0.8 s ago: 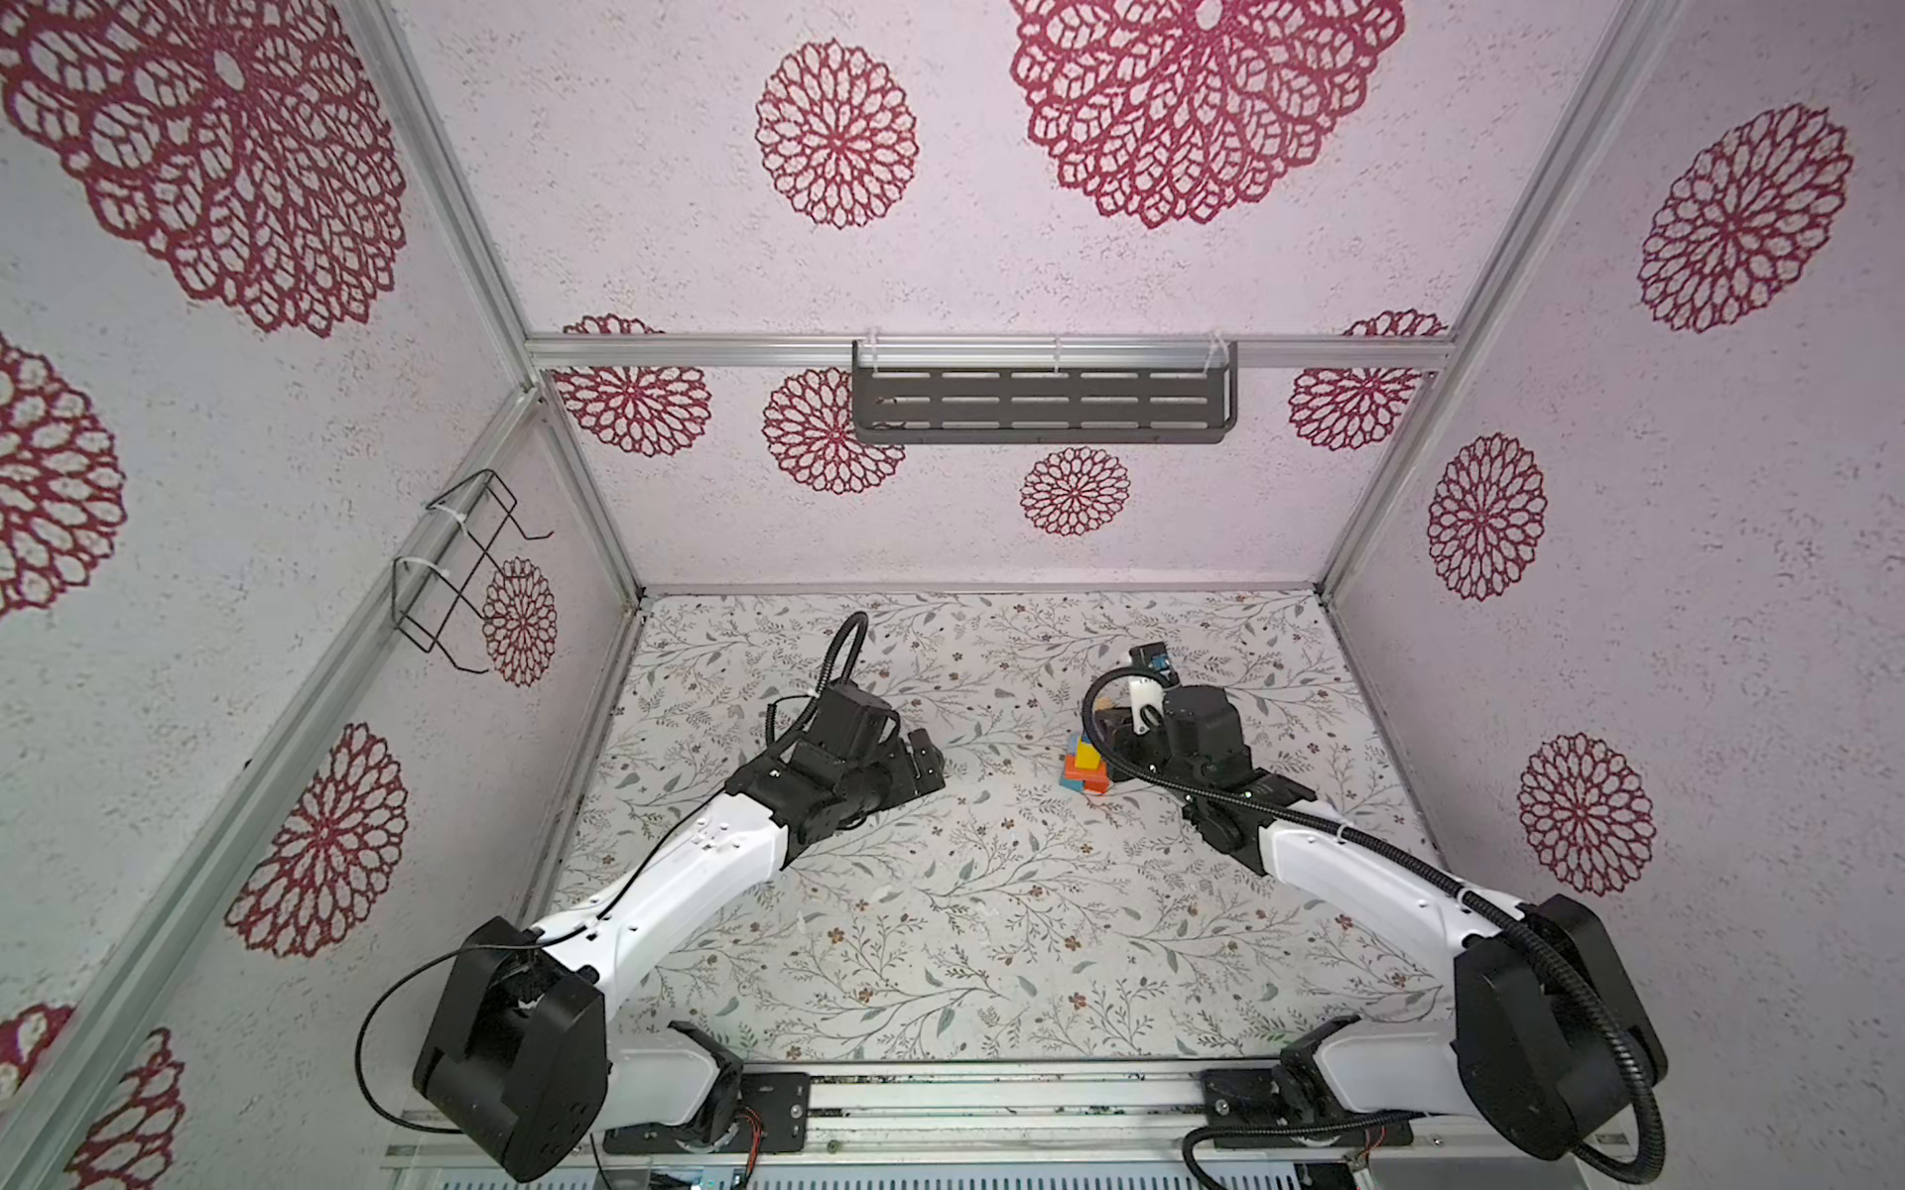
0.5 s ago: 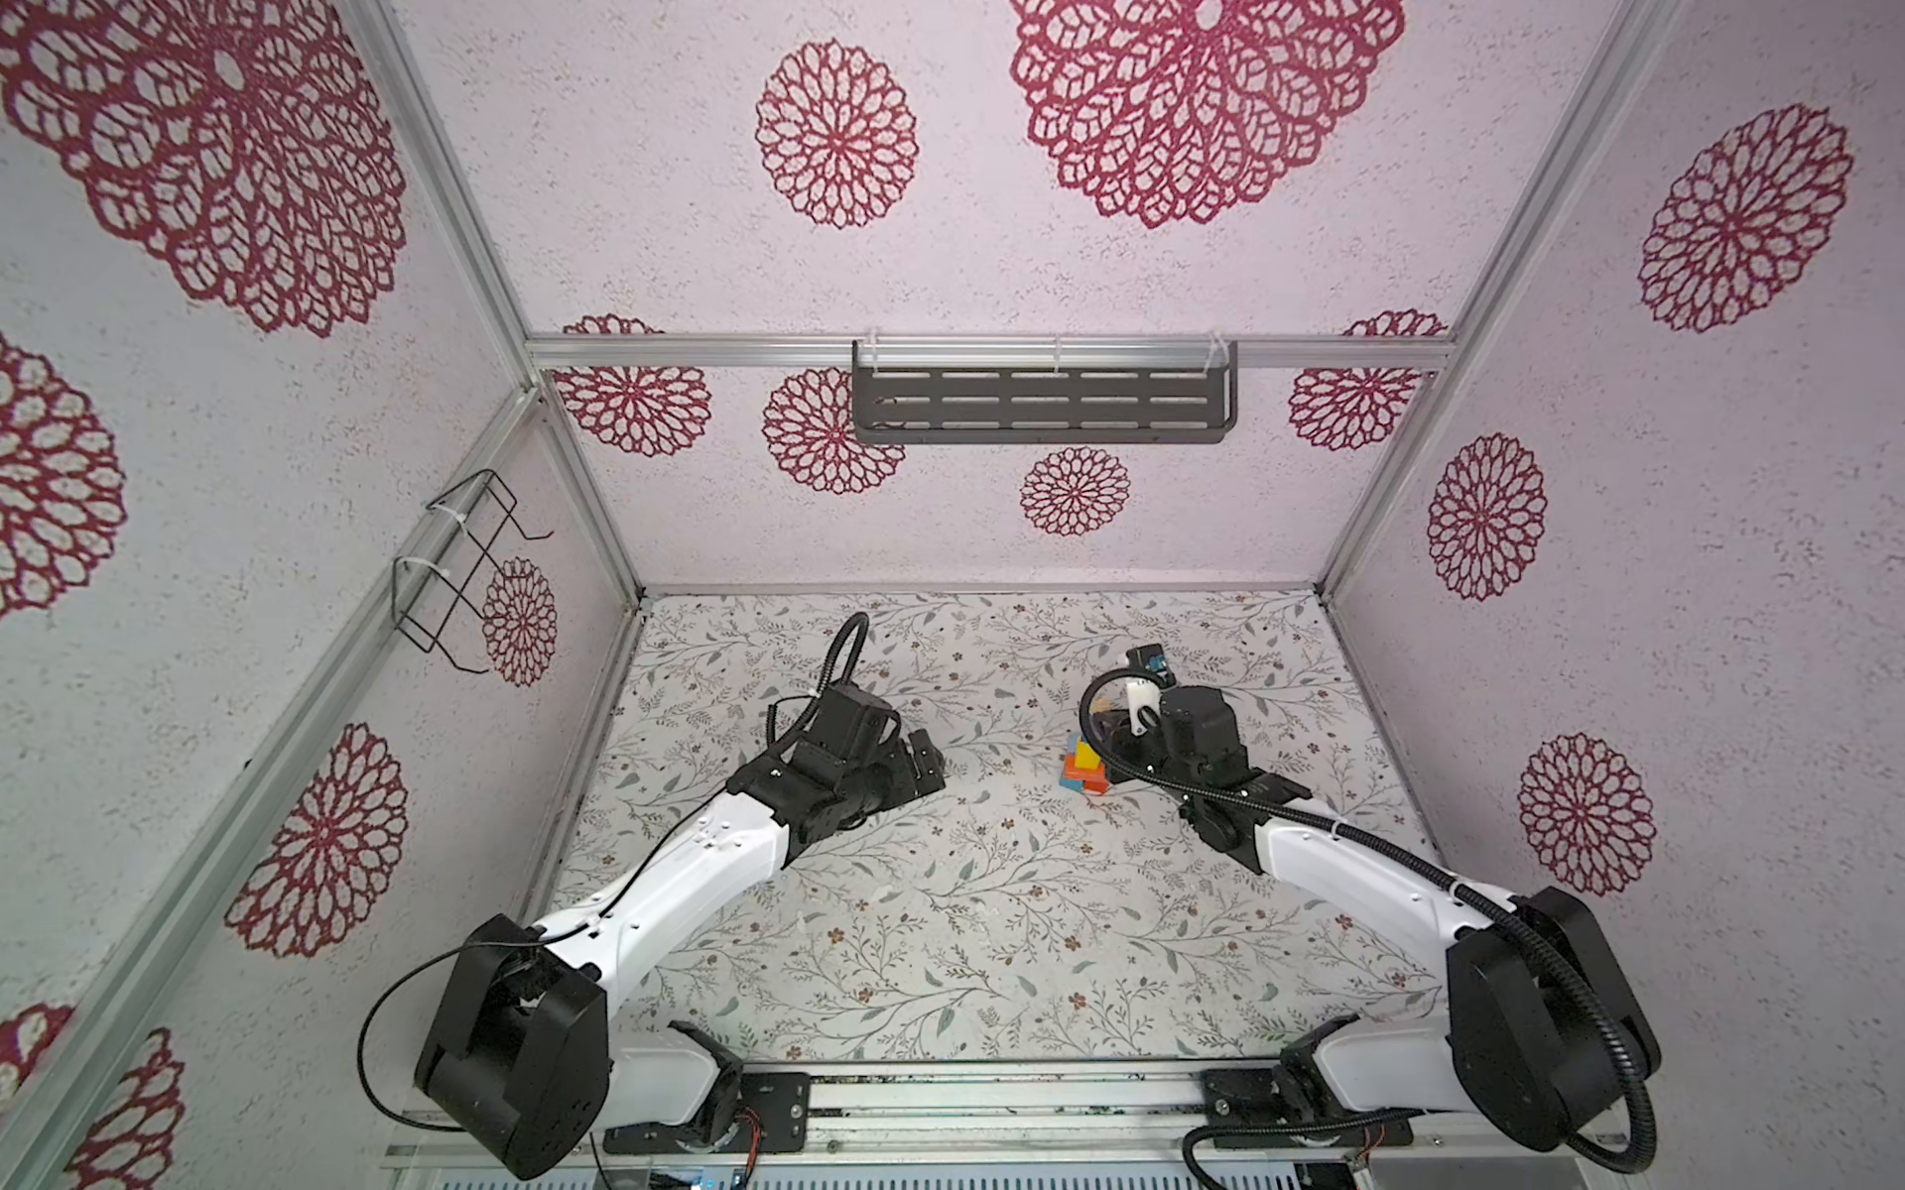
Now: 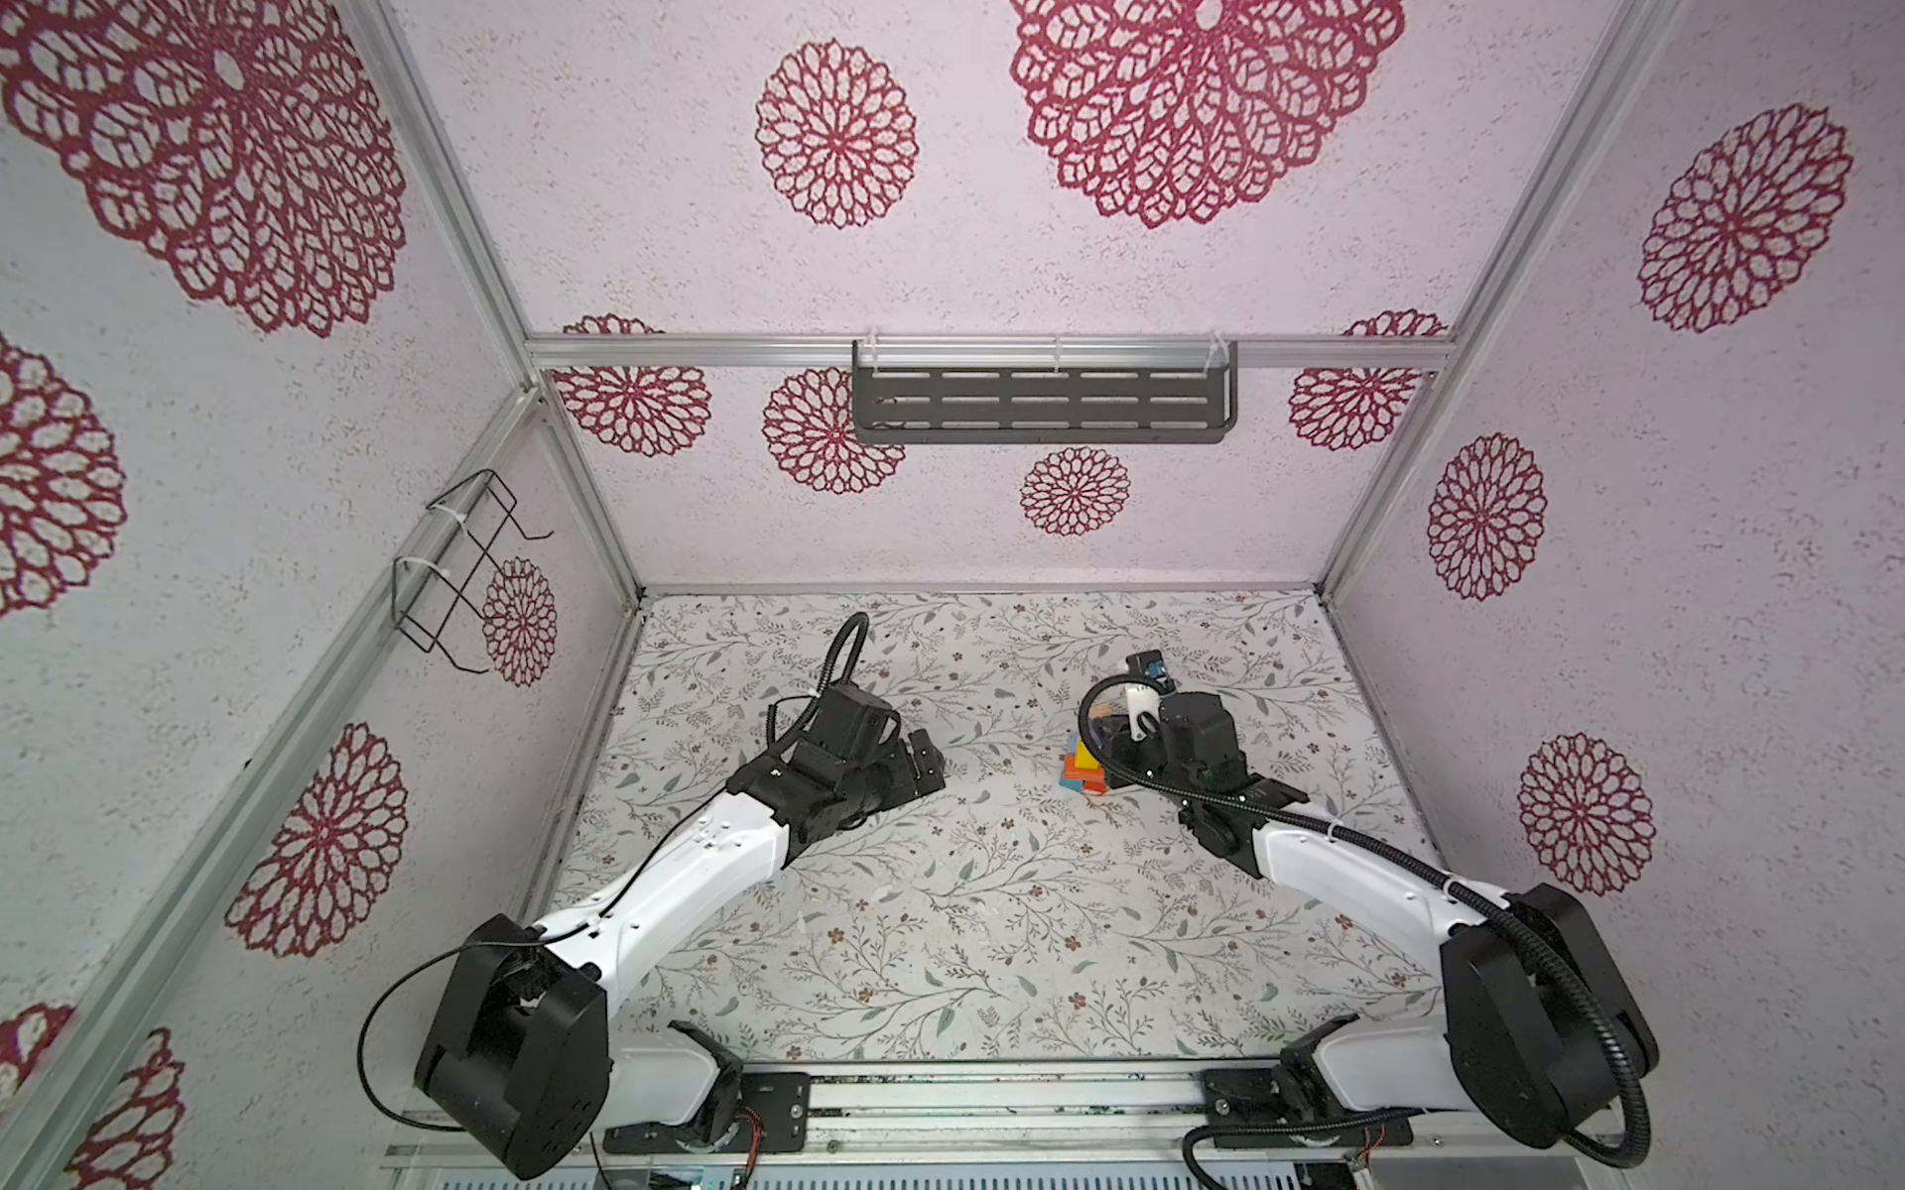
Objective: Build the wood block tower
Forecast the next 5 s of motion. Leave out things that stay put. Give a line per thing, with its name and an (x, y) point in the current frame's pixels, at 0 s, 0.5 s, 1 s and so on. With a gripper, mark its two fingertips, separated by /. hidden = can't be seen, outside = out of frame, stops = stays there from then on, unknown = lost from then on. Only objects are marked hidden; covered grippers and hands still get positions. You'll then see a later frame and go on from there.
robot's left gripper: (874, 788)/(940, 760) (875, 789)/(940, 760) (875, 789)/(940, 760) (873, 787)/(938, 758) (821, 745)/(894, 719) (682, 775)/(765, 738) (628, 826)/(712, 783) (609, 818)/(682, 776) (610, 788)/(681, 752) (638, 749)/(710, 722) (649, 750)/(723, 726)
robot's right gripper: (1098, 719)/(1107, 717) (1094, 726)/(1114, 720) (1088, 727)/(1120, 719) (1082, 725)/(1134, 711) (1104, 698)/(1167, 681) (1157, 726)/(1234, 715) (1186, 798)/(1262, 795) (1188, 800)/(1264, 805) (1246, 760)/(1326, 781) (1262, 774)/(1341, 797) (1238, 770)/(1316, 782)

